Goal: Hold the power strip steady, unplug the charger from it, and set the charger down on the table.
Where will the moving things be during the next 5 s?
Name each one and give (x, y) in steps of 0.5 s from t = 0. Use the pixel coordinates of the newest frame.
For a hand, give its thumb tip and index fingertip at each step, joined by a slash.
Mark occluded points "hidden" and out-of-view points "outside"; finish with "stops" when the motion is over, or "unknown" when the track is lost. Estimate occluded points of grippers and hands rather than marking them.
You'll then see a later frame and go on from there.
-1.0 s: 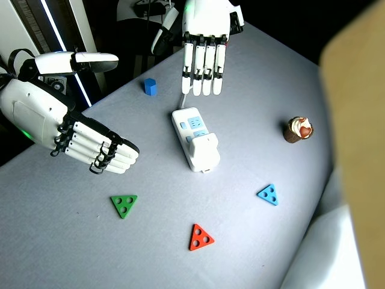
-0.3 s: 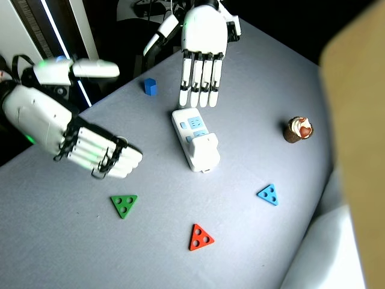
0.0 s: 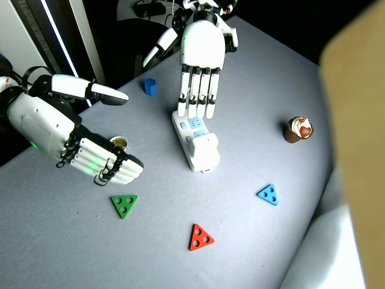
white charger: (204, 146) (204, 146) (204, 146) (204, 146) (204, 146) (204, 146) (204, 146) (204, 146) (204, 145) (204, 140) (203, 137)
left robot hand: (128, 99)/(143, 167) (139, 112)/(155, 175) (162, 116)/(179, 176) (180, 120)/(200, 173) (187, 123)/(208, 174) (196, 128)/(219, 172) (202, 128)/(226, 165) (203, 130)/(223, 159) (204, 132)/(221, 152) (204, 128)/(221, 145) (202, 125)/(219, 141)
right robot hand: (144, 66)/(181, 115) (141, 77)/(176, 126) (143, 83)/(177, 129) stops

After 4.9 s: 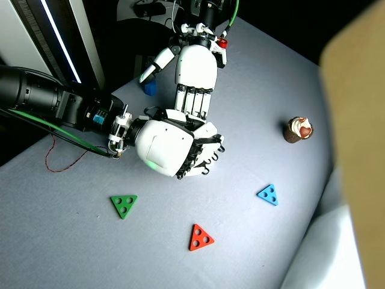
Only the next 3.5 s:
white charger: (205, 135) (195, 144) (186, 152) (177, 160) stops
left robot hand: (204, 124)/(221, 140) (194, 131)/(212, 144) (183, 138)/(202, 149) (173, 145)/(192, 154) (164, 114)/(192, 153) (155, 87)/(188, 152) (129, 81)/(159, 150) (119, 59)/(153, 128)
right robot hand: (141, 82)/(176, 128) (141, 82)/(176, 128) (141, 82)/(175, 129) (141, 81)/(175, 129) (140, 81)/(175, 128) (141, 79)/(176, 128) (148, 75)/(186, 124) (159, 66)/(205, 117)

